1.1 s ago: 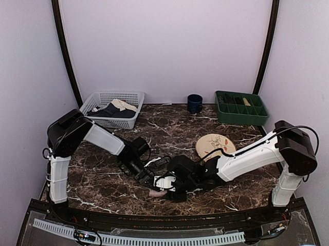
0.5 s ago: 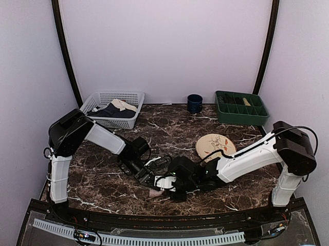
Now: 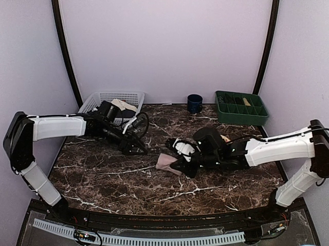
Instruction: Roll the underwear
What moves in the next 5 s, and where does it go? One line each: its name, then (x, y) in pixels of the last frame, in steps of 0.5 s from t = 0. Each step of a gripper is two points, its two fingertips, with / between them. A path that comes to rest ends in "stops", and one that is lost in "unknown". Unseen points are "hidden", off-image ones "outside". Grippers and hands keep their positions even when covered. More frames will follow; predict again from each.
rolled pink underwear: (169, 164) (213, 117) (245, 106) (258, 100) (243, 101) (226, 106) hidden hidden (224, 112) stops
robot's left gripper: (145, 148)/(147, 154) (126, 115)/(138, 124) (121, 114)/(135, 122) (119, 116)/(133, 124) (118, 118)/(133, 125) (116, 122)/(131, 130) (115, 123)/(131, 130) (115, 124)/(130, 131) (115, 124)/(130, 131) (114, 115)/(131, 120) (114, 102)/(132, 106)
robot's right gripper: (171, 166)/(173, 162) (219, 112)/(223, 111) (255, 94)/(258, 95) (259, 102)/(262, 102) (239, 98)/(242, 98) (224, 104)/(227, 104) (224, 109)/(227, 110) (224, 112)/(229, 113) (222, 109)/(230, 111) (224, 88)/(238, 91) (226, 90)/(243, 92)

